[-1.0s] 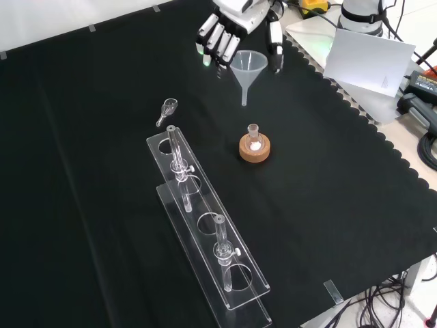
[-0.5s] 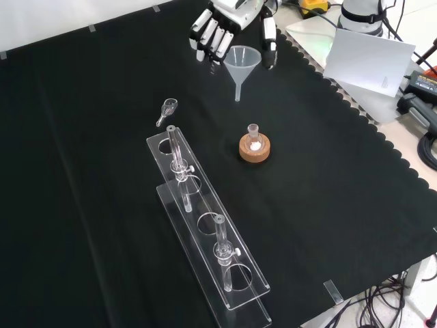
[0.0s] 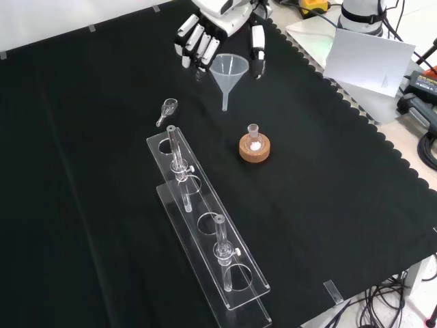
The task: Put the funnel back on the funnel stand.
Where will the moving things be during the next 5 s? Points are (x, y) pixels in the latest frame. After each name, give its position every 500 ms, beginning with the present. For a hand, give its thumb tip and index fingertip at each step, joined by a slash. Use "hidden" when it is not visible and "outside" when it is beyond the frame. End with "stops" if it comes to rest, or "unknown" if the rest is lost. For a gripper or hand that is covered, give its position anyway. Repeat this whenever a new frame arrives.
translucent plastic funnel: (228, 74) (215, 74) (186, 66) (180, 70) (172, 74) (167, 94) (164, 101) (163, 110) (160, 118) (160, 126) (163, 131)
white five-fingered robot hand: (257, 77)/(199, 77) (244, 79)/(186, 77) (218, 72)/(155, 68) (211, 75)/(149, 72) (203, 80)/(139, 76) (199, 99)/(135, 97) (196, 108)/(132, 107) (196, 116)/(131, 116) (193, 124)/(130, 126) (192, 131)/(130, 135) (194, 135)/(133, 141)

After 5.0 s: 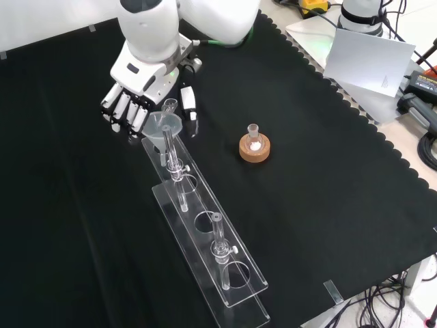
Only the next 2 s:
white five-fingered robot hand: (194, 135)/(133, 141) (199, 138)/(139, 146) (200, 130)/(135, 139) (201, 119)/(131, 128) (201, 98)/(128, 102)

